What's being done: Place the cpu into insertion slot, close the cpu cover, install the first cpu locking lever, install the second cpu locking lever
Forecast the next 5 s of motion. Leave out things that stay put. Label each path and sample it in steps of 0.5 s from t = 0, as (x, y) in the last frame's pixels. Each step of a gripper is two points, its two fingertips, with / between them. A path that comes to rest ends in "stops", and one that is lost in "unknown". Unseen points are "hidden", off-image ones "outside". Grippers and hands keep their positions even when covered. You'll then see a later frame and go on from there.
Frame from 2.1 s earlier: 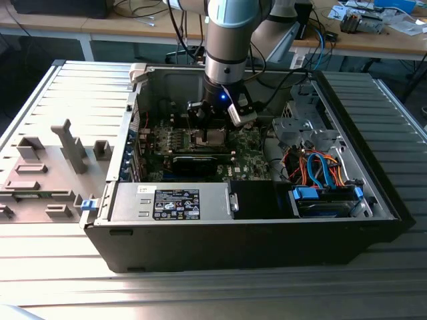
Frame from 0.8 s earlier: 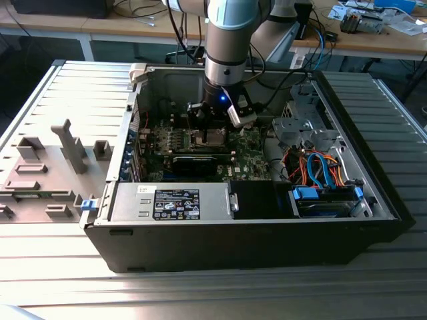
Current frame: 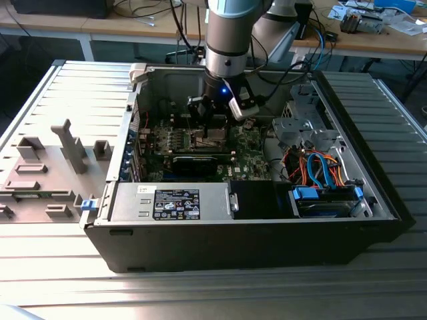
silver CPU chip: (216, 134) (217, 130) (217, 126) (218, 122) stops
gripper: (226, 136)/(208, 135) (228, 126)/(209, 125) stops

